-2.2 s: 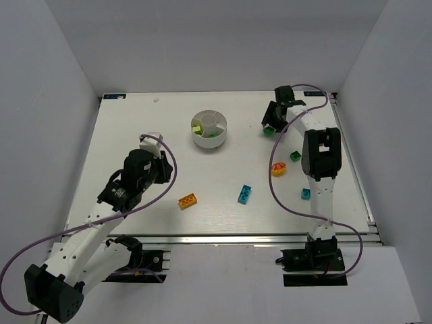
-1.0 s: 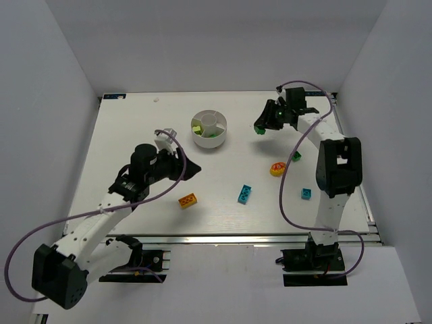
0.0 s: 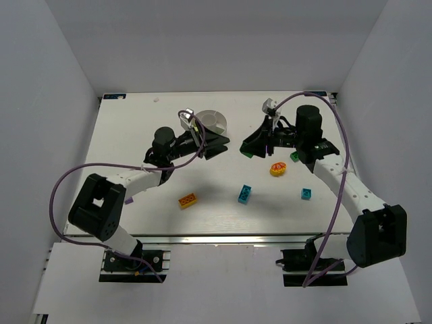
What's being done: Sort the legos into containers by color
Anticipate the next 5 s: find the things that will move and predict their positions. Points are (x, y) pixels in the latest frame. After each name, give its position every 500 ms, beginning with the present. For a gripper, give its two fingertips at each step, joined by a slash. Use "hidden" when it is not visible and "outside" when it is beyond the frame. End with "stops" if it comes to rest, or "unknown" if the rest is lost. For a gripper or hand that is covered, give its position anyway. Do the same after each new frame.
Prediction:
green lego brick: (247, 153) (243, 157) (240, 157) (237, 157) (237, 157) hidden hidden (222, 130) (218, 128) hidden hidden
robot's left gripper: (227, 148)/(229, 140) (232, 155)/(234, 146) (233, 156)/(235, 148) (234, 156)/(236, 151) (235, 155)/(236, 153) (236, 155)/(236, 153) (235, 156)/(236, 154) (223, 135)/(226, 133) (209, 125)/(212, 126) (211, 127)/(214, 130) (205, 124)/(212, 129)
robot's right gripper: (240, 148)/(242, 142) (234, 153)/(235, 146) (229, 155)/(231, 148) (228, 155)/(230, 148) (227, 154)/(230, 148) (228, 154)/(231, 146) (226, 156)/(234, 138) (240, 150)/(246, 136) (257, 145)/(257, 145) (260, 145)/(260, 145) (259, 149)/(262, 143)

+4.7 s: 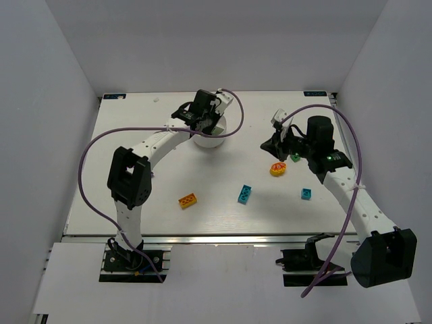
small green lego brick: (295, 156) (295, 156) (295, 156) (295, 156) hidden hidden (250, 126) (220, 116) (216, 122) (216, 128) (215, 132)
robot's left gripper: (208, 125)/(211, 128) (204, 124)/(212, 129) (173, 134)/(192, 138) (166, 151)/(185, 156) (165, 150)/(185, 155) (165, 150)/(185, 156) (162, 152)/(182, 156) stops
robot's right gripper: (260, 145)/(261, 145) (259, 150)/(264, 141) (280, 146)/(297, 141) (290, 146)/(304, 140) (290, 157)/(300, 151) (290, 156)/(295, 153) (232, 123)/(236, 119) (217, 118)/(220, 114) (213, 123)/(216, 119) (213, 127)/(217, 123) (213, 127)/(218, 121)

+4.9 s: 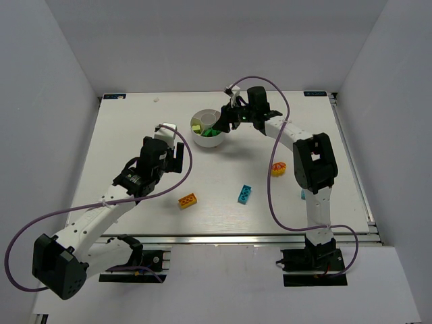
purple lego brick: hidden hidden (146, 171) (146, 171) (147, 171) (155, 162) (206, 126) hidden hidden hidden hidden
robot's left gripper: (159, 153)/(179, 157) (168, 155)/(168, 155) (144, 165)/(162, 158) (140, 176)/(153, 166) (141, 174)/(149, 168) (151, 161)/(158, 157) (210, 114)/(215, 117) (226, 99)/(231, 103) (228, 103)/(233, 107) (224, 109)/(229, 113) (220, 109)/(227, 113)
robot's right gripper: (213, 127)/(218, 121) (220, 130)/(222, 128) (258, 121)/(270, 113) (273, 127)/(284, 120) (279, 128)/(289, 121) (284, 126)/(288, 123) (285, 128)/(285, 127) stops

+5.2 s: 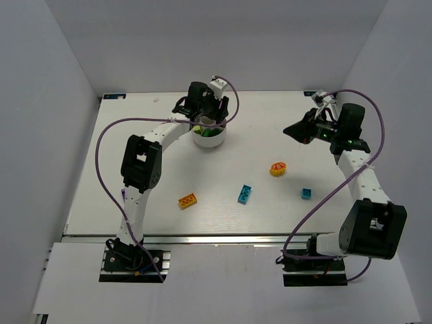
purple lego brick: (127, 196) hidden (127, 196) (127, 196) (127, 196) (142, 183) (175, 156) (210, 128) (225, 116) (222, 117) (221, 118)
robot's left gripper: (218, 107)/(228, 114) (218, 95)/(218, 95) (141, 151)/(159, 145) (116, 189)/(133, 178) (122, 197)/(135, 188) (137, 185)/(143, 180) (196, 123)/(201, 122) (223, 100)/(229, 101) (223, 109)/(229, 111) (219, 108)/(227, 111) (224, 107)/(225, 107)
robot's right gripper: (284, 130)/(285, 129) (277, 139)/(284, 131) (260, 149)/(263, 145) (260, 145)/(266, 140) (261, 145)/(267, 139) (263, 144)/(268, 139) (267, 140)/(267, 140) (268, 140)/(268, 140) (269, 140)/(269, 140) (268, 141)/(269, 140) (265, 144)/(269, 139)

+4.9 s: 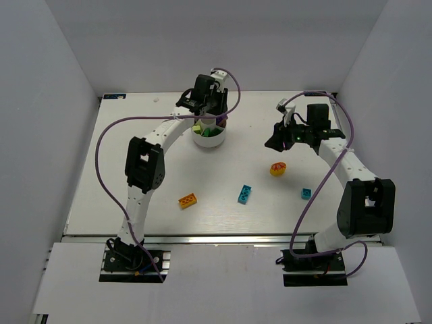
rounded yellow-orange lego: (278, 169) (278, 169) (278, 169) (277, 169) (275, 166) (243, 135) (213, 105) (208, 108) (207, 110) (208, 118) (208, 122)
robot's left gripper: (221, 107)/(227, 109) (180, 115)/(199, 122) (159, 144)/(180, 150) (156, 143)/(178, 148) (157, 143)/(178, 148) (159, 144)/(181, 149) (161, 147)/(182, 153) (161, 148)/(182, 154) (164, 150)/(185, 156) (171, 158)/(190, 164) (185, 178)/(187, 179)
robot's right gripper: (265, 144)/(269, 139) (273, 170)/(274, 150) (280, 168)/(273, 152) (279, 173)/(271, 158) (276, 172)/(272, 164) (250, 140)/(251, 131) (211, 105)/(215, 98) (206, 109)/(210, 104) (206, 109)/(210, 104) (206, 113)/(211, 106) (218, 106)/(218, 106)

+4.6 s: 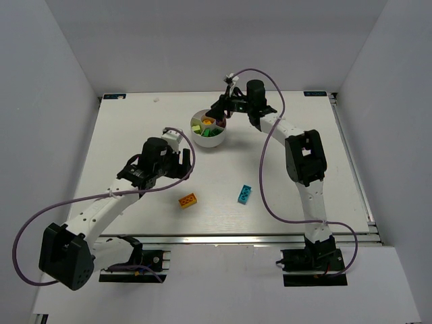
orange rectangular lego brick: (188, 200) (188, 200) (188, 200) (187, 201) (184, 202) (199, 170) (210, 121) (209, 114) (210, 114) (209, 119) (209, 119)
robot's left gripper: (175, 164)/(192, 169) (183, 186)/(193, 188) (186, 196)/(199, 204) (188, 190)/(198, 200) (187, 194)/(193, 200) (200, 171)/(207, 176) (210, 105)/(218, 107) (205, 96)/(213, 98) (208, 96)/(216, 98) (208, 105)/(215, 107) (205, 106)/(218, 109)
robot's right gripper: (206, 114)/(211, 107) (232, 111)/(237, 102) (252, 145)/(257, 127) (260, 147)/(263, 130) (265, 147)/(268, 130) (270, 146)/(273, 131) (274, 133)/(274, 133) (273, 135)/(273, 135) (273, 136)/(273, 136) stops

